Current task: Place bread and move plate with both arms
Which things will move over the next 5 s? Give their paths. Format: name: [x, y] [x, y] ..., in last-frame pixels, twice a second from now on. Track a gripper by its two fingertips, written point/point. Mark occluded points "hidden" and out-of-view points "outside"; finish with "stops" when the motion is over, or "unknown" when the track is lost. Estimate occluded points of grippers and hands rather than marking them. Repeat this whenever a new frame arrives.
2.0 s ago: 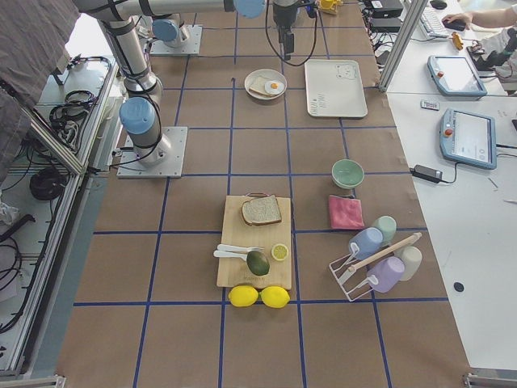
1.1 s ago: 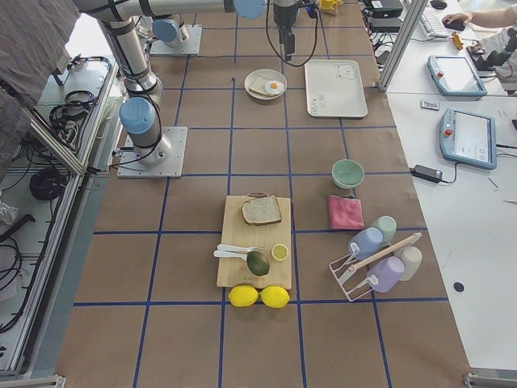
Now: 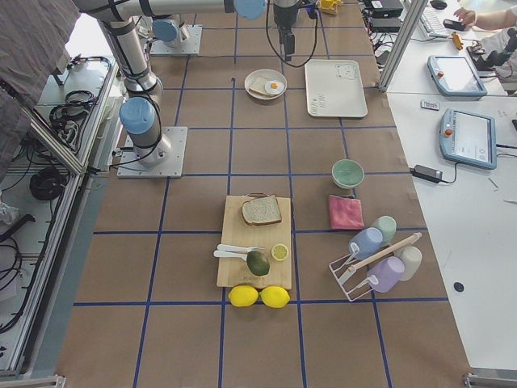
right gripper: [288, 61]/[288, 57] [288, 61]/[288, 57] [292, 84]/[292, 79] [294, 115]/[294, 108] [286, 169]/[286, 160] [279, 223]/[277, 211] [276, 231]/[274, 219] [273, 232]/[272, 220] [272, 233]/[271, 221] [273, 232]/[271, 221] [276, 224]/[274, 214]

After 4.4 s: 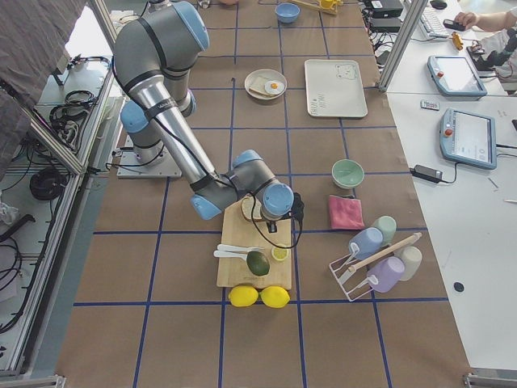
bread slice with brown crust: [262, 211] [264, 210] [266, 209] [269, 176] [273, 130] [277, 84] [270, 75] [265, 74] [264, 76] stops
right gripper: [272, 233]/[271, 221] [275, 225]/[274, 215] [279, 217]/[277, 209] [282, 180]/[281, 174] [286, 133]/[285, 128] [290, 86]/[289, 82] [278, 78]/[277, 73] [267, 77]/[268, 73] [264, 79]/[264, 74] stops

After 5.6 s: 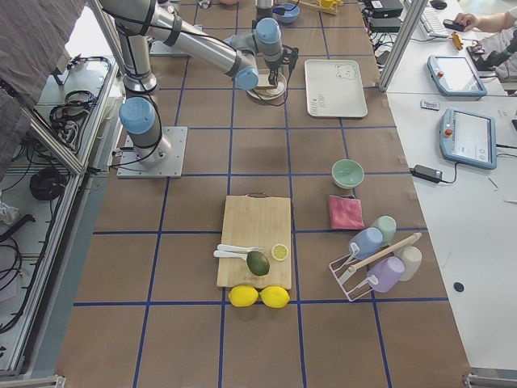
bread slice with brown crust: [264, 80] [264, 80] [264, 80] [268, 79] [273, 78] [295, 70] [315, 66] [332, 70] [335, 76] stops
round cream plate: [266, 84] [266, 84] [266, 84] [269, 83] [274, 82] [296, 74] [317, 70] [334, 74] [337, 80] stops
right gripper: [273, 85]/[273, 78] [283, 74]/[283, 67] [292, 63]/[292, 57] [282, 58]/[282, 54] stops
left gripper: [258, 50]/[270, 57] [258, 59]/[267, 65] [258, 69]/[265, 73] [261, 70]/[265, 72] [263, 70]/[266, 72] [283, 63]/[286, 65] [303, 59]/[305, 62] [318, 63]/[322, 65] [318, 65]/[323, 69] [310, 52]/[317, 56] [302, 38]/[312, 41]

